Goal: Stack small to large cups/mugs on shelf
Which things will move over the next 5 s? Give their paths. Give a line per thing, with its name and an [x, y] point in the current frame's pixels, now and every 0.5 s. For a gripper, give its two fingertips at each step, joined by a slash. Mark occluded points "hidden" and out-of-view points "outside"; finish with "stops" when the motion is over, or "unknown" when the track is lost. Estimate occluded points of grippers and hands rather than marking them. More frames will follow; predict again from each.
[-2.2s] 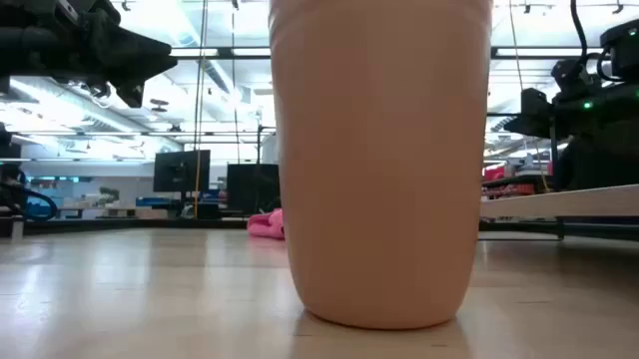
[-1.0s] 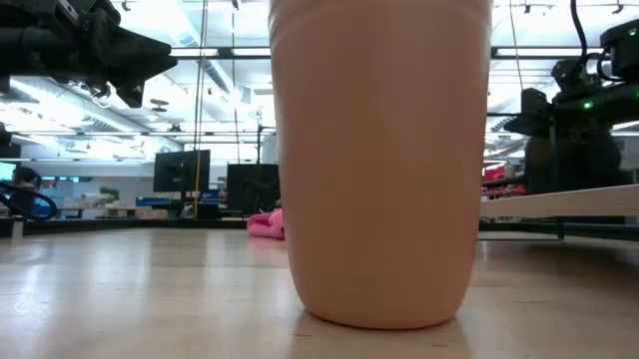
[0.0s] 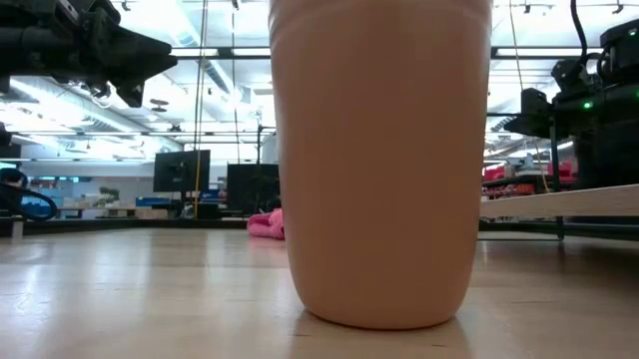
robot's left gripper: [177, 61]/[172, 52] outside outside outside outside outside [180, 5]/outside [182, 65]/[187, 57] [193, 100]/[200, 95] [200, 121]/[207, 116] [203, 120]/[209, 116]
robot's right gripper: [511, 127]/[518, 129] [511, 125]/[518, 127] [543, 13]/[546, 22] outside outside/[547, 1] [505, 15]/[507, 25] [472, 50]/[478, 56] [479, 100]/[486, 104] [462, 109]/[470, 113] [463, 137]/[472, 140] [463, 154]/[472, 157]

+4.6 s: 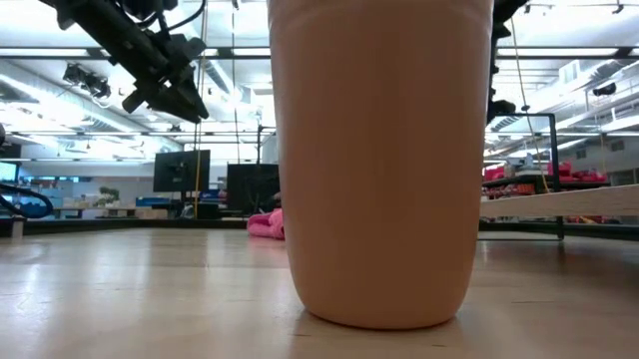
teal faceted tumbler: hidden hidden hidden hidden hidden hidden hidden hidden [507, 20] [520, 50] [524, 77]
robot's right gripper: [467, 143]/[476, 146] [463, 155]/[472, 157] [464, 163]/[468, 163] [459, 159]/[460, 159] [441, 96]/[441, 96] [453, 25]/[453, 26] outside outside outside [542, 33]/[542, 33] [529, 53]/[530, 53]

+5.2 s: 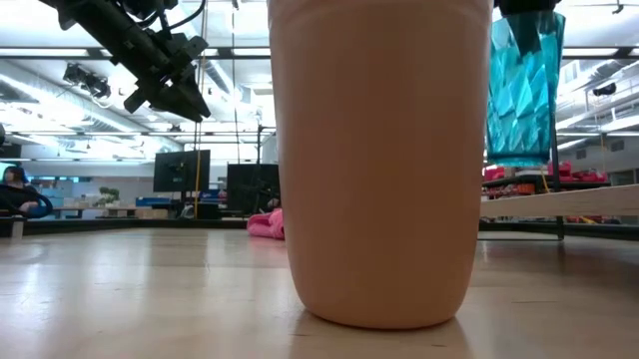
peach plastic cup: [381, 148] [381, 148] [381, 148] [381, 148] [381, 148] [381, 148] [381, 148] [381, 148] [381, 148] [381, 148] [408, 145]
teal faceted tumbler: [523, 88] [534, 99] [531, 108] [529, 117] [522, 122] stops
robot's left gripper: [203, 120]/[209, 116] [202, 121]/[208, 117] [201, 121]/[208, 117] [201, 122]/[208, 117] [201, 122]/[208, 117] [201, 122]/[208, 117] [204, 121]/[211, 116] [244, 39]/[245, 24] outside outside outside
robot's right gripper: [523, 64]/[523, 64] [532, 75]/[532, 75] [521, 80]/[521, 80] [524, 93]/[525, 93] [521, 94]/[522, 97] [521, 88]/[523, 93] [498, 20]/[503, 30] outside outside outside outside

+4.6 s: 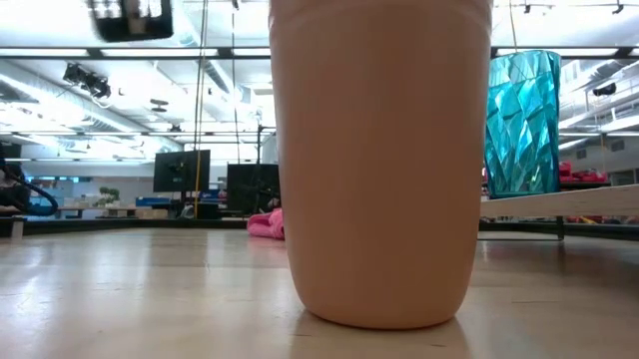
peach plastic cup: [381, 148] [415, 144] [449, 140] [471, 141] [482, 144] stops
robot's left gripper: outside [201, 22]/outside [347, 77]/[361, 39] [387, 114]/[399, 90] [317, 173]/[326, 159] [252, 172]/[257, 167] [276, 172]/[283, 169] stops
robot's right gripper: outside outside outside outside outside [508, 8]/[501, 30] [484, 65]/[479, 80] [471, 43]/[466, 63] [462, 56]/[457, 73] [476, 85]/[470, 99] [468, 81]/[463, 96]

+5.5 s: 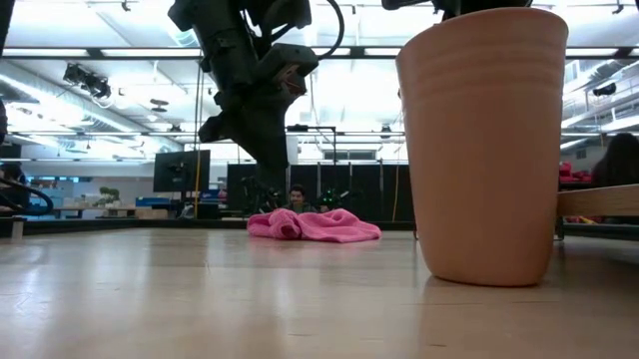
peach plastic cup: [483, 146] [478, 146] [479, 144] [469, 114] [460, 9] [573, 6] [614, 51] [613, 80] [607, 91] stops
robot's left gripper: [277, 172]/[284, 168] [277, 172]/[284, 168] [277, 172]/[284, 168] [278, 172]/[284, 168] [287, 168]/[292, 164] [292, 165]/[296, 162] stops
robot's right gripper: [458, 86]/[454, 100] [476, 116]/[471, 129] [470, 116]/[468, 125] [448, 111]/[447, 111] outside outside [625, 38]/[625, 38] [614, 65]/[614, 65] [595, 74]/[594, 74] [603, 87]/[602, 87] [600, 83]/[596, 88]

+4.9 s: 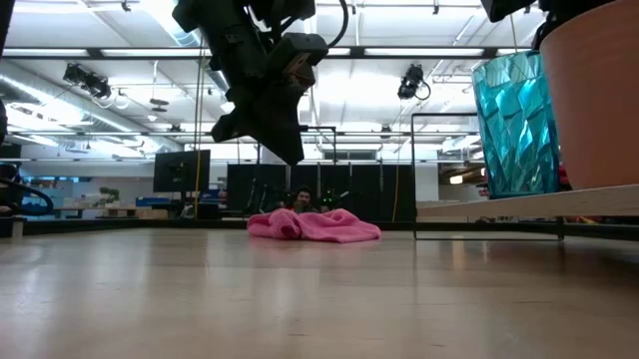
robot's left gripper: [296, 163]/[300, 160] [296, 163]/[300, 160] [296, 163]/[301, 160] [291, 101]/[294, 96] [117, 28]/[118, 25] outside outside outside outside outside outside
robot's right gripper: [600, 84]/[597, 87] [604, 82]/[598, 89] [603, 23]/[600, 36] outside outside outside stops

